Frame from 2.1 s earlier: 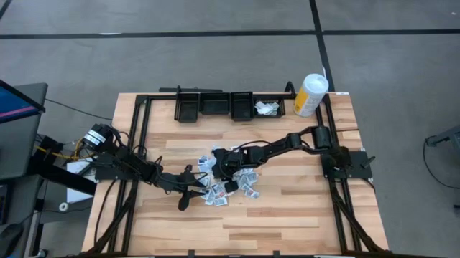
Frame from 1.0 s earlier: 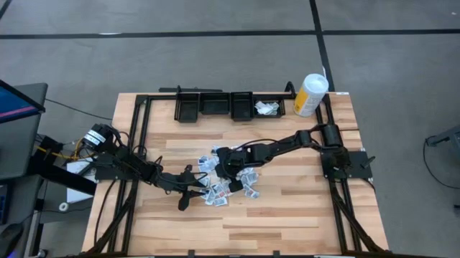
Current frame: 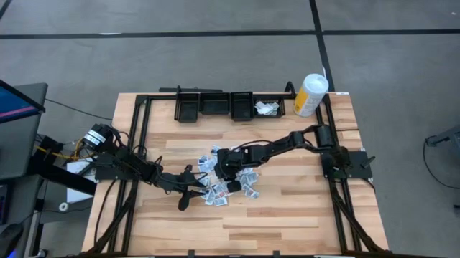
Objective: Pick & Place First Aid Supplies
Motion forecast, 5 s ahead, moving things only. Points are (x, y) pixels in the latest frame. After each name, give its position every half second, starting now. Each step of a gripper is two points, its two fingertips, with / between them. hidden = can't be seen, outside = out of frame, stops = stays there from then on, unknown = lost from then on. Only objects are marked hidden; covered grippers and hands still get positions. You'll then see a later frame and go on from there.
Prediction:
white wipe packet: (216, 162) (216, 162) hidden hidden hidden hidden (260, 106) hidden hidden (266, 108) (266, 108)
robot's left gripper: (206, 188)/(205, 195) (206, 188)/(205, 195) (206, 188)/(205, 195) (206, 184)/(206, 190) (208, 170)/(208, 176) (210, 155)/(211, 162) stops
robot's right gripper: (220, 179)/(219, 176) (222, 178)/(222, 178) (217, 171)/(217, 171) (224, 155)/(224, 155) (242, 129)/(242, 129) (260, 106)/(260, 106) (262, 106)/(263, 103) (258, 107)/(260, 102) (241, 142)/(241, 137) (236, 163)/(235, 158) (241, 175)/(241, 174)

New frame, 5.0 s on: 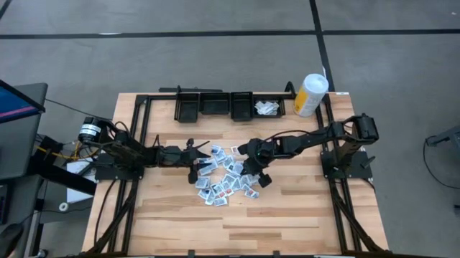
blue and white wipe packet: (238, 168) (238, 168) (237, 167) (234, 165) (231, 158) stops
robot's left gripper: (211, 158)/(212, 164) (207, 160)/(208, 167) (202, 162)/(202, 168) (202, 162)/(202, 168) (202, 162)/(202, 168) (202, 162)/(202, 168) (202, 162)/(202, 168) (196, 165)/(196, 171) stops
robot's right gripper: (241, 175)/(241, 174) (244, 178)/(244, 178) (244, 181)/(244, 181) (241, 174)/(241, 174) (236, 160)/(236, 160) (238, 141)/(238, 141) (238, 140)/(238, 140) (244, 142)/(244, 142) (244, 143)/(244, 143) (257, 164)/(257, 164) (260, 159)/(260, 159)

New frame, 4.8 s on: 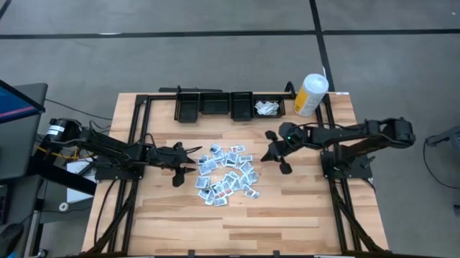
robot's left gripper: (195, 163)/(196, 170) (200, 161)/(200, 168) (212, 152)/(213, 159) (214, 149)/(215, 155) (217, 151)/(218, 157) (216, 147)/(218, 155) (215, 148)/(216, 156) (214, 150)/(215, 157) (214, 151)/(215, 156) (214, 150)/(214, 151) (214, 149)/(215, 149)

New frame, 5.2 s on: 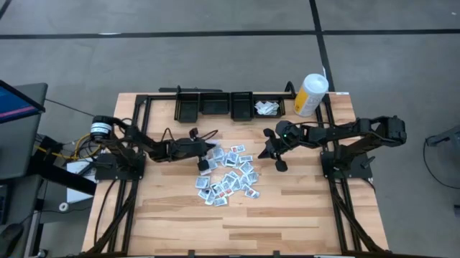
blue and white wipe packet: (212, 143) (205, 122) (191, 101) (189, 106) (190, 109) (191, 113) stops
robot's left gripper: (215, 145)/(215, 146) (205, 122)/(205, 122) (193, 104)/(193, 104) (191, 108)/(191, 108) (191, 110)/(191, 110) (190, 109)/(192, 112) (198, 113)/(201, 117) (205, 152)/(205, 156) (199, 159)/(199, 163) (198, 156)/(198, 161) (200, 154)/(200, 158)

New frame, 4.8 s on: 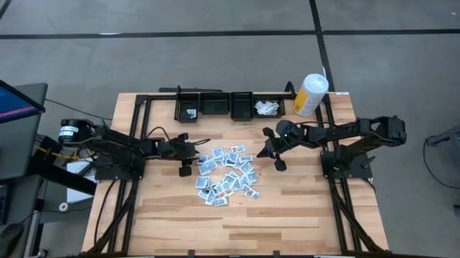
blue and white wipe packet: (203, 160) (203, 160) (204, 159) (204, 154) (198, 132) (192, 115) (191, 113) (190, 111) stops
robot's left gripper: (199, 153)/(199, 158) (201, 155)/(201, 159) (203, 156)/(203, 160) (203, 150)/(203, 151) (196, 124)/(196, 125) (186, 108)/(186, 109) (184, 107)/(185, 107) (185, 107)/(186, 107) (184, 106)/(187, 108) (202, 121)/(203, 125) (210, 154)/(208, 158)

